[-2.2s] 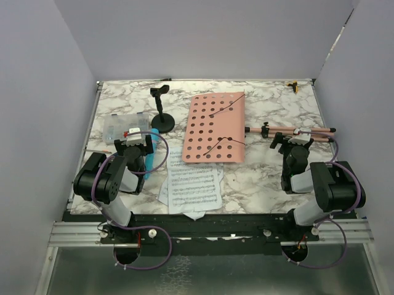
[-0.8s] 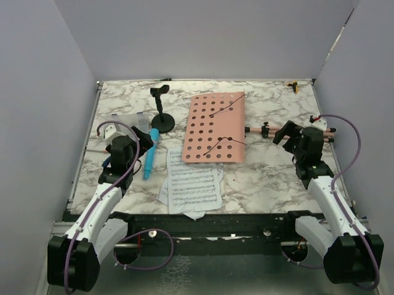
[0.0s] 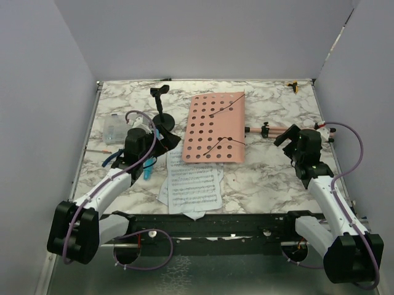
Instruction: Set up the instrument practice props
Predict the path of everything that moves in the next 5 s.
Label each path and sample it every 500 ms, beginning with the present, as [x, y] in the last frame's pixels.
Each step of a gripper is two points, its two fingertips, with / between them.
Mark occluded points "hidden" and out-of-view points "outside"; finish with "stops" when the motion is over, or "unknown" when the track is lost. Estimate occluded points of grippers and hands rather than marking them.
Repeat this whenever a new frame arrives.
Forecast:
pink music stand: [227, 129] [227, 129] [227, 129] [227, 129] [227, 129] [227, 128] [231, 121] [236, 108] [238, 100] [238, 95] [238, 94]
robot's left gripper: [166, 145]/[180, 138] [182, 157]/[194, 148] [181, 164]/[189, 151] [188, 161]/[194, 150] [193, 156]/[196, 148] [197, 153]/[197, 151] [197, 144]/[197, 144] [202, 125]/[202, 125] [203, 114]/[203, 114] stops
robot's right gripper: [279, 138]/[295, 151] [268, 136]/[284, 146] [256, 136]/[270, 143] [248, 141]/[259, 147] [247, 140]/[257, 144] [247, 140]/[257, 144] [247, 139]/[258, 143] [250, 131]/[262, 133] [259, 121]/[274, 122] [254, 112]/[261, 117] [252, 114]/[252, 115]

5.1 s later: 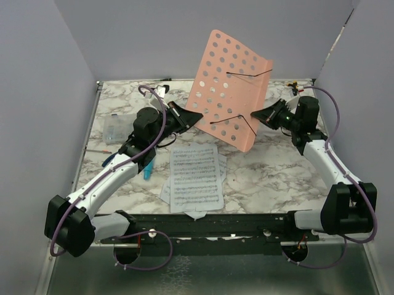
pink music stand: [238, 94] [239, 94] [240, 89] [242, 84] [243, 81] [243, 79] [244, 78] [246, 79] [240, 82] [234, 83] [229, 81]
robot's left gripper: [202, 114]/[202, 114] [191, 110]/[203, 108] [195, 112]/[206, 110] [208, 116]/[214, 113] [212, 111]/[216, 109] [213, 103]/[215, 102] [213, 103]/[213, 103] [218, 98]/[218, 98] [215, 98]/[216, 98] [209, 98]/[210, 98] [205, 96]/[205, 96]
robot's right gripper: [252, 114]/[252, 115] [253, 114]/[253, 114] [255, 111]/[256, 111] [257, 107]/[257, 107] [257, 105]/[257, 106] [258, 104]/[258, 105] [259, 104]/[260, 104] [260, 94]/[267, 102] [268, 106]/[284, 106] [261, 125]/[279, 122] [255, 128]/[272, 123]

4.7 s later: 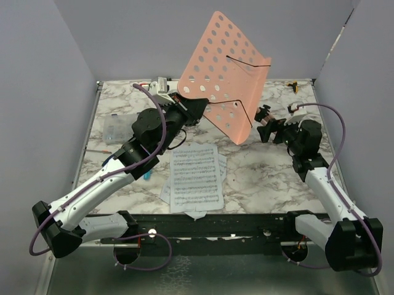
pink music stand: [232, 84] [227, 78] [229, 75] [229, 75] [228, 72] [228, 70] [227, 77] [233, 102] [236, 106] [235, 103] [233, 103]
robot's left gripper: [207, 99]/[207, 99] [204, 93]/[204, 93] [206, 91]/[206, 91] [206, 90]/[206, 90] [204, 85]/[204, 85] [201, 87]/[201, 87] [195, 77]/[200, 77] [196, 83]/[203, 83] [206, 116]/[222, 114] [216, 125]/[229, 119] [230, 120]/[239, 112]
robot's right gripper: [258, 127]/[276, 124] [254, 126]/[271, 120] [254, 122]/[272, 114] [252, 119]/[269, 109] [251, 114]/[258, 107] [247, 117]/[255, 110] [244, 125]/[252, 117] [244, 135]/[252, 131] [243, 135]/[251, 132] stops

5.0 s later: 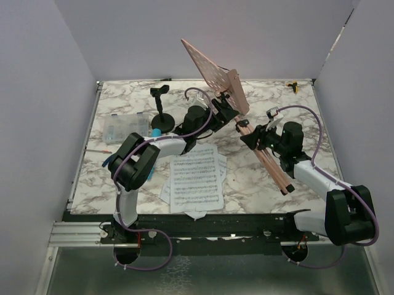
pink music stand: [233, 103] [233, 104] [233, 101] [242, 100] [255, 98] [257, 92] [260, 89] [258, 87] [261, 88] [258, 88] [248, 87]
robot's left gripper: [229, 120]/[238, 112] [235, 114]/[237, 111] [236, 114]/[238, 112] [238, 109]/[241, 108] [253, 119]/[257, 119] [253, 115]/[257, 116] [252, 110]/[257, 111] [245, 98]/[250, 100] [243, 101]/[248, 103] [242, 105]/[247, 107] [237, 103]/[242, 105]
robot's right gripper: [241, 136]/[249, 133] [241, 137]/[248, 134] [242, 138]/[249, 135] [242, 139]/[249, 134] [241, 133]/[253, 125] [243, 131]/[256, 121] [246, 131]/[261, 119] [244, 146]/[257, 133] [238, 156]/[244, 145] [220, 162]/[220, 152] [211, 149]/[212, 148]

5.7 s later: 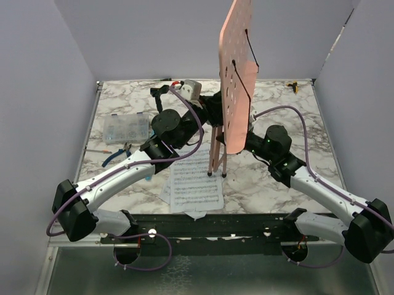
pink music stand: [234, 85] [232, 86] [242, 86] [251, 77] [255, 72] [251, 75] [245, 80] [247, 80] stops
robot's left gripper: [227, 98]/[232, 100] [226, 104]/[230, 107] [232, 109]/[236, 113] [227, 103]/[241, 117] [223, 105]/[240, 123] [224, 104]/[236, 122] [238, 103]/[243, 115] [240, 104]/[243, 109] [240, 99]/[243, 104] stops
robot's right gripper: [220, 134]/[221, 133] [222, 135]/[223, 134] [225, 139]/[226, 137] [232, 132]/[234, 131] [233, 131]/[235, 130] [231, 133]/[232, 132] [229, 136]/[230, 134] [228, 137]/[231, 134] [231, 141]/[246, 130] [232, 150]/[248, 138] [224, 147]/[232, 139]

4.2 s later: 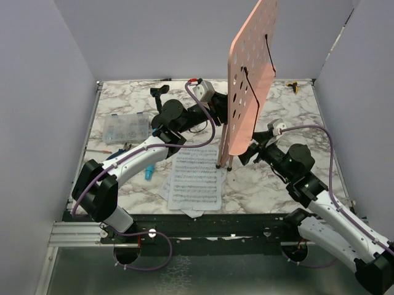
pink music stand: [249, 79] [249, 80] [249, 79] [249, 77] [257, 71] [268, 64] [274, 59] [275, 57] [276, 53] [275, 55] [274, 64]
robot's left gripper: [240, 99]/[243, 103] [240, 99]/[243, 104] [241, 100]/[243, 104] [241, 99]/[243, 104] [247, 96]/[249, 101] [256, 86]/[258, 91] [263, 80]/[265, 84] [265, 78]/[267, 82] [266, 75]/[268, 79] [265, 77]/[267, 81] [264, 84]/[266, 89]
robot's right gripper: [233, 145]/[249, 133] [227, 152]/[241, 140] [226, 142]/[232, 137] [230, 137]/[231, 137] [234, 134]/[236, 133] [240, 127]/[241, 126] [244, 124]/[245, 123] [247, 123]/[249, 123] [249, 122]/[250, 122] [249, 126]/[251, 126] [247, 137]/[249, 137]

